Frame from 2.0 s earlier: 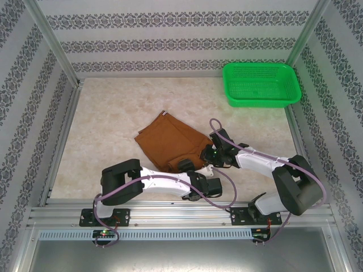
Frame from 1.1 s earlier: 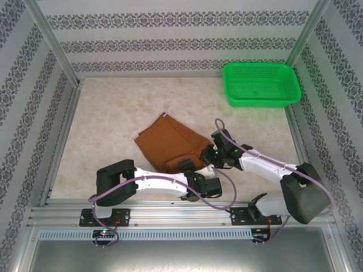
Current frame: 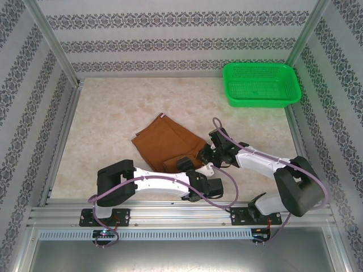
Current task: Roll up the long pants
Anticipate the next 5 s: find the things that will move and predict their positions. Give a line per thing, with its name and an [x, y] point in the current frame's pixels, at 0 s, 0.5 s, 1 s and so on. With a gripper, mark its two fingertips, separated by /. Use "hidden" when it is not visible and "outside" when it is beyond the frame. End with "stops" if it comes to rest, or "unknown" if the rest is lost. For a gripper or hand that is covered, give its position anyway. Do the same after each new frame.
brown long pants: [170, 146] [167, 146] [170, 144] [171, 144] [171, 151] [170, 157] [168, 162] [163, 165] [161, 166] [161, 167] [167, 160]
robot's left gripper: [184, 161]/[190, 173] [181, 159]/[186, 169] [180, 159]/[184, 166] [181, 164]/[182, 165] [180, 167]/[182, 169] [180, 167]/[182, 167] [181, 172]/[182, 172] [177, 171]/[178, 170] [176, 171]/[177, 170] [175, 173]/[176, 172] [172, 169]/[174, 169]
robot's right gripper: [198, 159]/[200, 160] [194, 156]/[196, 157] [198, 152]/[200, 154] [197, 154]/[199, 156] [196, 149]/[202, 156] [199, 144]/[209, 153] [191, 148]/[202, 157] [177, 153]/[189, 160] [173, 153]/[189, 158] [175, 154]/[192, 158] [183, 155]/[184, 155]

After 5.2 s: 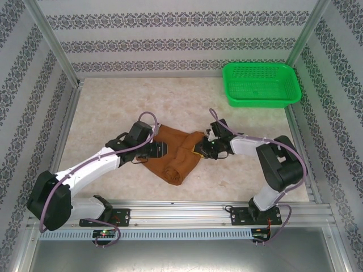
brown long pants: [173, 153] [174, 151] [177, 143] [182, 136] [189, 138] [185, 148] [183, 158] [181, 156] [177, 155] stops
robot's left gripper: [157, 149]/[166, 150] [181, 162]/[189, 172] [176, 162]/[181, 172] [174, 161]/[174, 161] [178, 164]/[179, 165] [185, 169]/[185, 169] [191, 171]/[191, 171] [188, 167]/[188, 166] [160, 143]/[166, 144] [184, 158]/[191, 169] [176, 165]/[179, 172]
robot's right gripper: [195, 152]/[197, 154] [196, 152]/[197, 154] [193, 151]/[195, 153] [201, 154]/[202, 155] [204, 155]/[205, 156] [204, 145]/[218, 153] [198, 142]/[212, 152] [191, 149]/[204, 157] [192, 152]/[194, 154] [188, 155]/[191, 157] [188, 155]/[191, 157]

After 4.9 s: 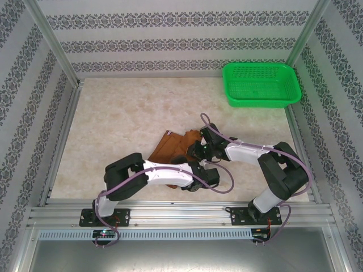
brown long pants: [177, 157] [183, 157] [192, 159] [194, 159] [193, 158] [191, 156] [186, 154] [180, 151] [178, 148] [195, 131] [218, 82]
robot's left gripper: [176, 161]/[182, 176] [184, 171]/[187, 174] [198, 171]/[199, 171] [197, 171]/[198, 170] [196, 168]/[197, 167] [192, 165]/[194, 165] [192, 166]/[194, 165] [188, 161]/[190, 160] [179, 158]/[182, 158] [157, 133]/[162, 131] [162, 140]/[165, 139]
robot's right gripper: [188, 155]/[191, 157] [194, 146]/[205, 154] [196, 146]/[208, 154] [195, 151]/[211, 159] [201, 158]/[216, 168] [197, 154]/[211, 163] [192, 151]/[205, 161] [181, 146]/[187, 153] [181, 146]/[183, 148] [198, 138]/[201, 140] [226, 75]/[229, 78]

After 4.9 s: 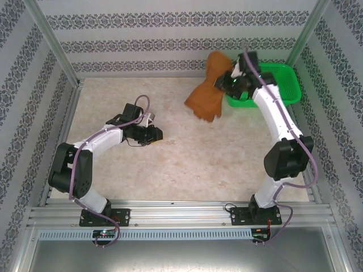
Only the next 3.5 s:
brown long pants: [210, 88] [250, 57] [257, 77] [256, 87] stops
robot's left gripper: [161, 140]/[164, 138] [163, 139]/[165, 138] [162, 141]/[164, 140] [154, 126]/[157, 125] [112, 115]/[117, 114] [101, 134]/[121, 132] [109, 115]/[128, 115] [107, 133]/[126, 134]
robot's right gripper: [217, 87]/[220, 89] [258, 56]/[259, 60] [264, 84]/[263, 90] [268, 73]/[276, 91] [212, 99]/[235, 98] [212, 124]/[232, 119] [236, 127]/[255, 127] [233, 126]/[251, 125]

